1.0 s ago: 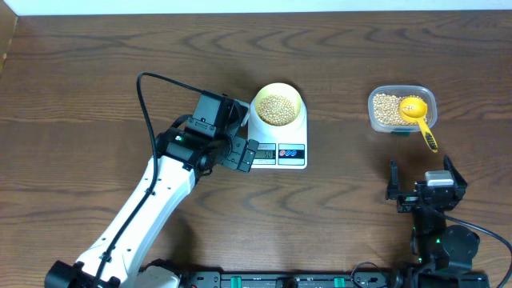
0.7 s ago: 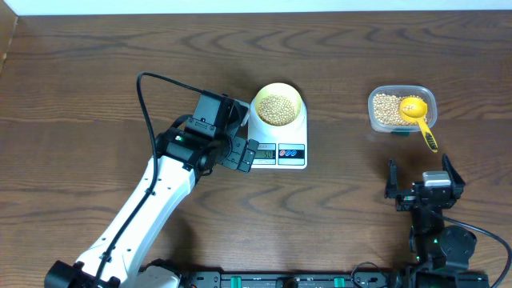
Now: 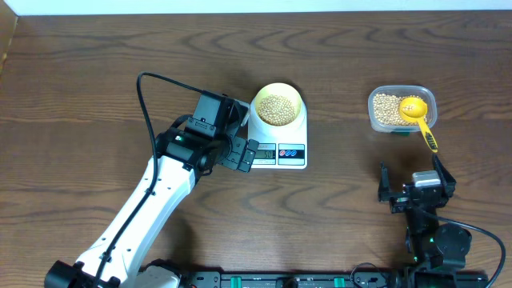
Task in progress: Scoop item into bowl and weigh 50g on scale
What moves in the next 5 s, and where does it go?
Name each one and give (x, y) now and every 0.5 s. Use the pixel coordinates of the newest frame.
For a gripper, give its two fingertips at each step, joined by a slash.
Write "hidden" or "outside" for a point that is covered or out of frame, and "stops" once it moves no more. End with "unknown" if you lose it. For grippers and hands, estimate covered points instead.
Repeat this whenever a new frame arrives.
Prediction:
robot's left gripper: (218, 134)/(253, 151) (218, 134)/(253, 151) (218, 134)/(253, 151) (218, 134)/(253, 151) (218, 134)/(253, 151) (218, 134)/(253, 151) (218, 134)/(253, 151) (218, 134)/(253, 151) (221, 124)/(256, 140) (176, 86)/(219, 95) (138, 118)/(186, 119)

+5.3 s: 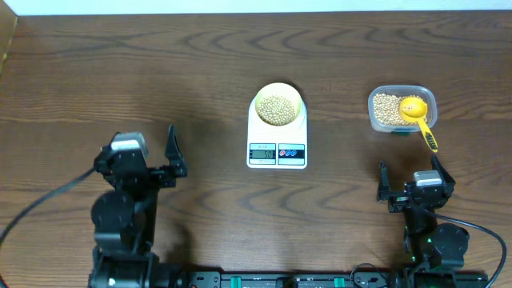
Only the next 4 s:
robot's left gripper: (123, 131)/(172, 129) (123, 153)/(171, 149) (125, 156)/(171, 151) (136, 162)/(178, 157) (143, 162)/(185, 161) stops

